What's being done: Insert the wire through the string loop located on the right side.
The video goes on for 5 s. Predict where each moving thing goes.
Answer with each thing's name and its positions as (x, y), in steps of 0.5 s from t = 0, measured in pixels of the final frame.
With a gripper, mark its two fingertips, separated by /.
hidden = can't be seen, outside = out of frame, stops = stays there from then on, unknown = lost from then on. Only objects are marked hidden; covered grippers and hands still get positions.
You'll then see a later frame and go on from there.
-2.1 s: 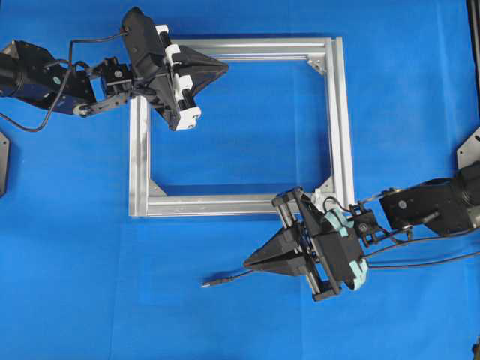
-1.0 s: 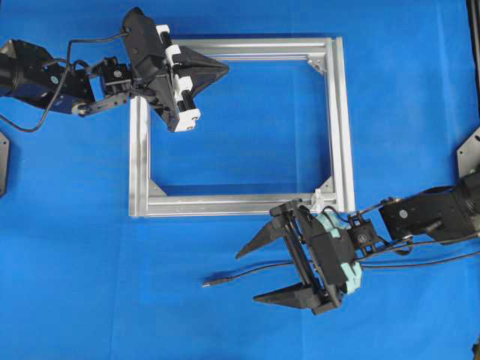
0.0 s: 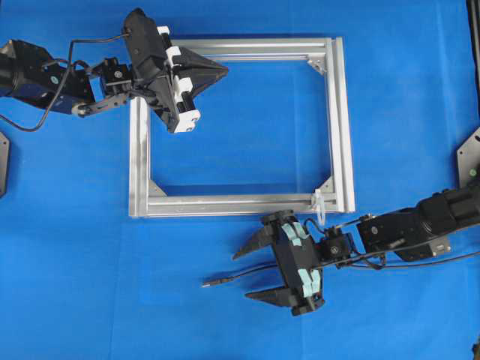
black wire with plug: (340, 266) (340, 268) (338, 269) (338, 270) (338, 270) (351, 263) (373, 250) (395, 238) (402, 220) (403, 205) (403, 205)
robot's right gripper: (239, 297)/(230, 259) (237, 279)/(237, 277) (236, 280)/(236, 279) (237, 282)/(237, 281) (237, 282)/(237, 281) (246, 279)/(246, 278) (314, 257)/(314, 256) (365, 237)/(364, 236) (363, 221)/(363, 220) (361, 205)/(360, 204) (361, 205)/(361, 204)

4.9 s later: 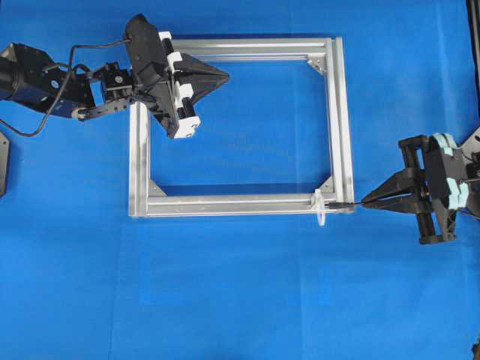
black wire with plug: (403, 205) (403, 205) (403, 205) (403, 205) (402, 205) (397, 206) (384, 210) stops
robot's left gripper: (224, 78)/(225, 81) (224, 78)/(225, 81) (224, 78)/(225, 81) (224, 78)/(225, 81) (224, 78)/(225, 81) (224, 78)/(225, 81) (224, 78)/(225, 81) (228, 97)/(229, 100) (227, 200)/(227, 203) (230, 224)/(230, 227) (293, 213)/(293, 217)
robot's right gripper: (361, 205)/(361, 204) (361, 205)/(360, 204) (361, 205)/(360, 204) (361, 205)/(360, 204) (361, 205)/(360, 204) (351, 206)/(351, 205) (325, 208)/(325, 207) stops

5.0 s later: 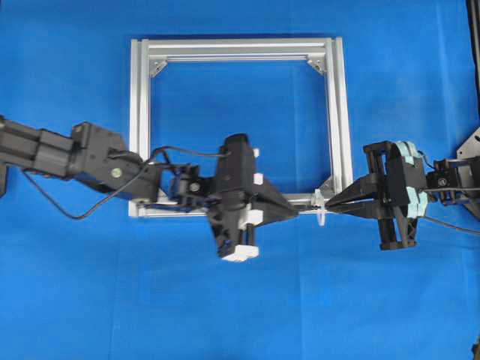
black wire with plug: (384, 210) (384, 210) (384, 210) (384, 210) (384, 210) (384, 210) (384, 210) (384, 210) (383, 211) (368, 213) (333, 219)
robot's left gripper: (291, 215)/(291, 218) (305, 204)/(304, 216) (305, 187)/(304, 236) (302, 192)/(301, 239) (302, 192)/(301, 239) (302, 195)/(300, 242) (301, 196)/(301, 240) (302, 210)/(302, 217) (302, 210)/(302, 217) (278, 208)/(278, 216) (202, 200)/(201, 208)
robot's right gripper: (324, 208)/(324, 207) (324, 208)/(324, 207) (324, 208)/(324, 207) (325, 208)/(324, 207) (325, 208)/(324, 207) (325, 209)/(324, 207) (325, 208)/(324, 207) (325, 209)/(325, 208) (326, 212)/(325, 207) (326, 234)/(322, 188) (325, 234)/(320, 188)

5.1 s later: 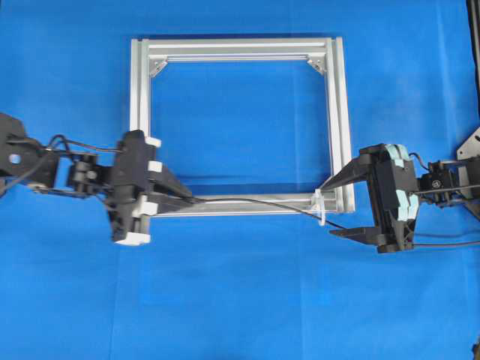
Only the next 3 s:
black wire with plug: (325, 220) (301, 213) (292, 208) (296, 207) (301, 205) stops
robot's left gripper: (188, 198)/(187, 205) (132, 187)/(131, 194) (111, 186)/(111, 193) (112, 173)/(109, 207) (112, 169)/(107, 211) (115, 160)/(109, 205) (116, 159)/(110, 204)
robot's right gripper: (325, 235)/(321, 189) (325, 235)/(321, 189) (323, 236)/(319, 189) (324, 236)/(319, 189) (323, 236)/(318, 190) (334, 228)/(326, 177) (335, 227)/(327, 177)

